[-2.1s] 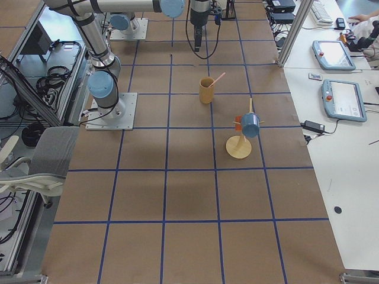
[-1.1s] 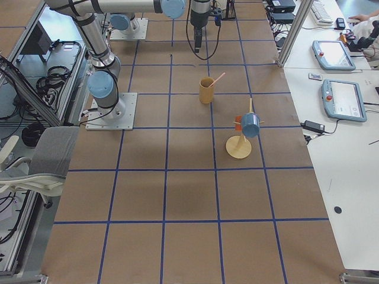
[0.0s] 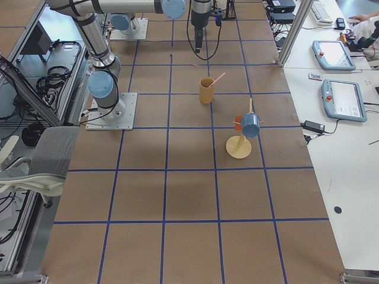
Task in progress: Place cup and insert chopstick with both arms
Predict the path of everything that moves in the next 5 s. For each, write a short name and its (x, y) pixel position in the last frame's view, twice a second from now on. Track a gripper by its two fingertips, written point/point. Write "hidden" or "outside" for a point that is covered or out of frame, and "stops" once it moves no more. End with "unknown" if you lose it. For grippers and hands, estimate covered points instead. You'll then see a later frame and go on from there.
left gripper: (198, 53)/(198, 51) (200, 54)/(200, 51) (207, 60)/(207, 57) (214, 70)/(214, 67) (219, 78)/(219, 73) (220, 78)/(220, 74) (220, 78)/(220, 74) stops
right gripper: outside outside outside outside (209, 30)/(209, 27) (218, 35)/(218, 32) (227, 40)/(227, 37) (232, 48)/(232, 44) (235, 53)/(235, 49) (231, 48)/(231, 44) (220, 34)/(220, 30)

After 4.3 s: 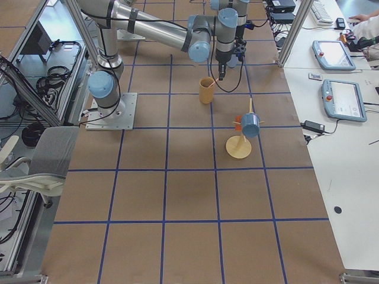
pink chopstick: (214, 83) (214, 83) (214, 83) (214, 82) (214, 81) (213, 77) (212, 67) (219, 54) (226, 40) (232, 34) (235, 40)
left gripper: (221, 80)/(221, 76) (221, 80)/(221, 76) (221, 79)/(221, 76) (222, 77)/(222, 76) (222, 75)/(222, 73) (223, 69)/(223, 67) (222, 57)/(222, 55) (227, 42)/(227, 40) (232, 27)/(232, 25) (237, 19)/(237, 17) (239, 23)/(239, 20)
right gripper: (236, 54)/(236, 50) (225, 40)/(225, 35) (214, 25)/(214, 21) (205, 14)/(205, 10) outside outside outside outside outside outside outside

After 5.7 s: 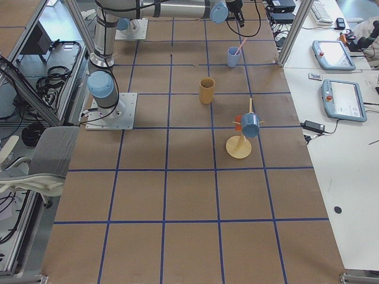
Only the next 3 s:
left gripper: (243, 27)/(242, 24) (233, 31)/(233, 28) (224, 36)/(224, 33) (214, 43)/(214, 40) (204, 51)/(204, 48) (199, 53)/(199, 50) (197, 51)/(197, 48)

